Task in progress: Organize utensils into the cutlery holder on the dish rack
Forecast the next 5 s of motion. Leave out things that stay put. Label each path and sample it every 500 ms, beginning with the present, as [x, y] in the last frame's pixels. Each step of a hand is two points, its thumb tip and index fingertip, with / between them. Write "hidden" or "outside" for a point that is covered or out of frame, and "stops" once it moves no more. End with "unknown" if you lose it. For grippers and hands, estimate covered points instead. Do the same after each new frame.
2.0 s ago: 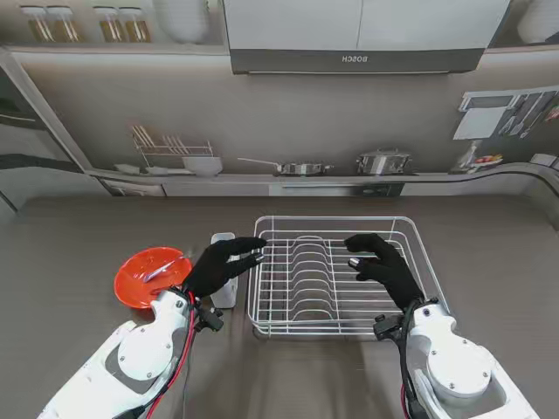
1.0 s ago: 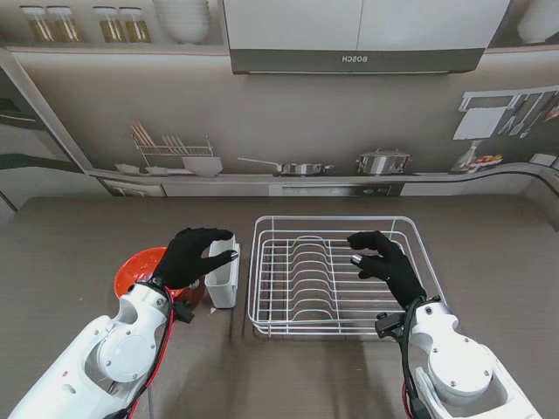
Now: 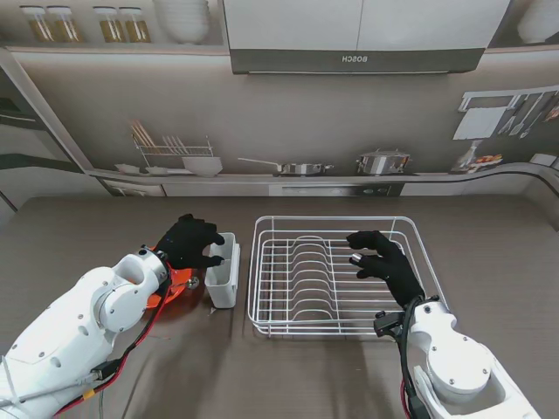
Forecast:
white plastic cutlery holder: [223, 270] [223, 270] [220, 268] [218, 267] [218, 268] [218, 267] [224, 261] [233, 254] [236, 258] [237, 261] [238, 264]
left black-gloved robot hand: [222, 260]/[223, 242] [224, 264]/[226, 248] [224, 267]/[226, 253] [221, 264]/[225, 252] [222, 264]/[224, 254] [224, 261]/[224, 253] [229, 254]/[227, 246] [239, 245]/[237, 237] [242, 248]/[239, 240] [243, 253]/[241, 246] [244, 257]/[242, 249]

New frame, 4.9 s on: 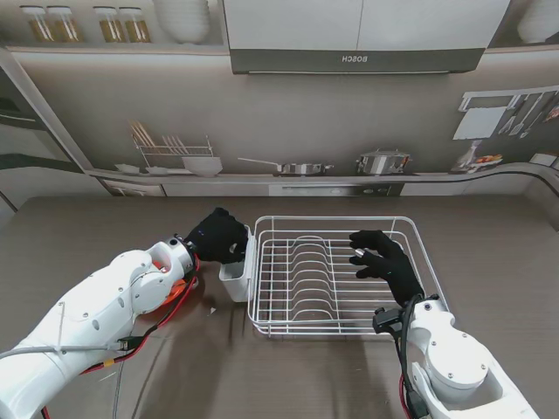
left black-gloved robot hand: [244, 257]/[242, 249] [243, 257]/[242, 247] [241, 257]/[239, 244] [226, 250]/[226, 236] [198, 254]/[200, 234] [186, 257]/[187, 236] [187, 257]/[188, 237] [188, 257]/[190, 238] [190, 258]/[193, 240] [192, 258]/[193, 246] [191, 258]/[192, 250]

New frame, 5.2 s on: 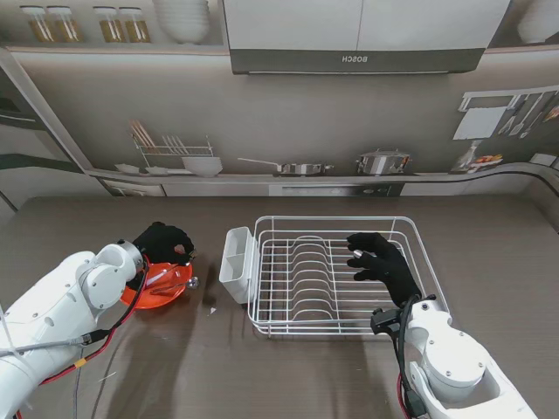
fork with lilac handle: [170, 269] [173, 271] [173, 276] [169, 278] [165, 279] [165, 277] [169, 269] [179, 255] [203, 230] [224, 215] [237, 215]
left black-gloved robot hand: [190, 258]/[191, 251] [191, 258]/[193, 251] [190, 258]/[191, 251] [188, 258]/[189, 251] [183, 258]/[184, 251] [181, 254]/[183, 246] [183, 244]/[184, 236] [192, 230]/[193, 222] [211, 205]/[212, 197] [228, 193]/[229, 184] [240, 190]/[241, 182]

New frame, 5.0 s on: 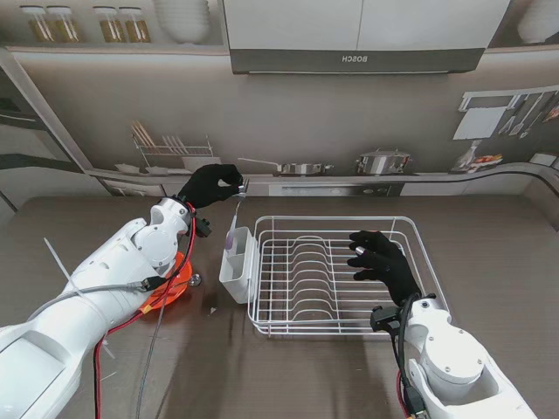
fork with lilac handle: [237, 215] [242, 223] [244, 232] [244, 239] stops
left black-gloved robot hand: [240, 190]/[241, 182] [245, 201]/[245, 192] [246, 210]/[245, 203] [241, 215]/[243, 208] [232, 220]/[236, 209] [211, 247]/[213, 236] [203, 263]/[204, 252] [198, 272]/[202, 261] [197, 276]/[202, 266] [198, 279]/[203, 269] [198, 279]/[203, 272]

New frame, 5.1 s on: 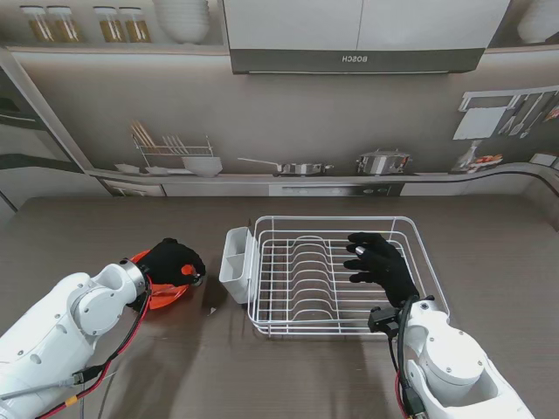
small metal spoon: [178, 285] [178, 285] [180, 285] [179, 284] [181, 281] [183, 280] [185, 276] [185, 271] [201, 255] [220, 243] [232, 244]
left black-gloved robot hand: [198, 279]/[203, 272] [197, 280]/[200, 274] [199, 278]/[203, 271] [198, 275]/[200, 269] [196, 269]/[198, 262] [195, 264]/[196, 257] [193, 258]/[194, 252] [191, 251]/[192, 244] [205, 234]/[206, 227] [224, 222]/[225, 215] [236, 223]/[237, 216]

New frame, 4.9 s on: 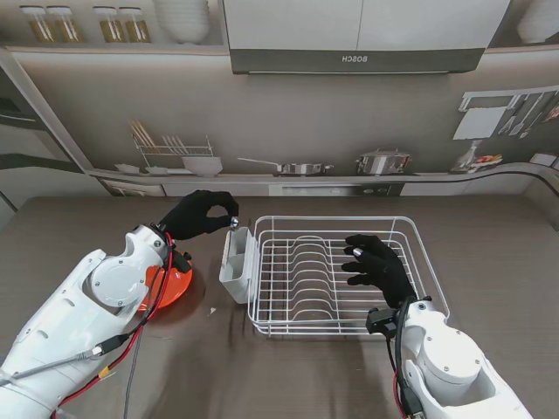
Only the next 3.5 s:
small metal spoon: [231, 242] [238, 254] [238, 263] [240, 272] [227, 278] [227, 278] [227, 278] hidden
left black-gloved robot hand: [234, 221]/[235, 214] [242, 233]/[244, 225] [241, 243]/[245, 237] [241, 244]/[246, 238] [242, 239]/[247, 225] [244, 248]/[248, 228] [253, 255]/[256, 232] [259, 262]/[260, 237]

